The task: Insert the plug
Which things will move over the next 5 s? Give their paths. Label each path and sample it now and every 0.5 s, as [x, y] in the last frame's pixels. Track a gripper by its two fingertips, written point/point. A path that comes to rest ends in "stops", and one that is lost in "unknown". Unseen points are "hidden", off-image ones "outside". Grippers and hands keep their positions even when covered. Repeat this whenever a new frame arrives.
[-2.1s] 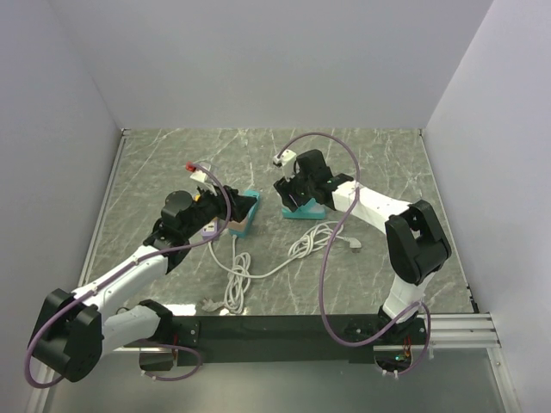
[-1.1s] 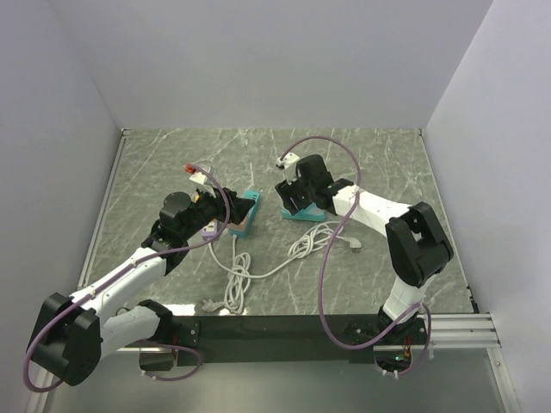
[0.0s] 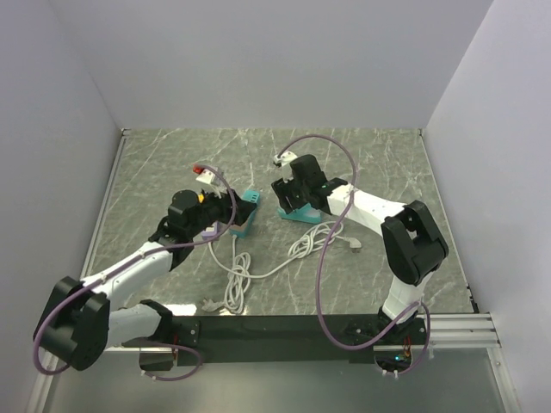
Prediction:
white cube plug adapter: [287, 194] [285, 195] [285, 196] [285, 196] [285, 196] [283, 196] [283, 197] [284, 201] [289, 207] stops
teal triangular power socket: [302, 209] [301, 210] [300, 211] [299, 211] [299, 212] [299, 213] [299, 214] [300, 216] [306, 220] stops
bundled white power cord: [313, 241] [313, 241] [313, 241] [313, 241] [313, 241] [313, 242] [313, 243] [314, 246] [317, 249] stops
robot's left gripper: [239, 198]/[255, 204] [251, 194]/[266, 197] [267, 192]/[279, 194] [274, 190]/[280, 191] [275, 190]/[280, 191] [275, 191]/[280, 192] [273, 191]/[277, 191] [269, 191]/[276, 192] [262, 194]/[282, 196] [258, 191]/[283, 193] [223, 164]/[250, 161]
robot's right gripper: [281, 207]/[296, 197] [279, 208]/[294, 198] [280, 208]/[294, 198] [278, 208]/[293, 199] [277, 209]/[293, 201] [277, 211]/[292, 203] [275, 211]/[291, 204] [275, 211]/[291, 204] [282, 213]/[299, 206] [282, 219]/[305, 209] [315, 198]/[340, 193]

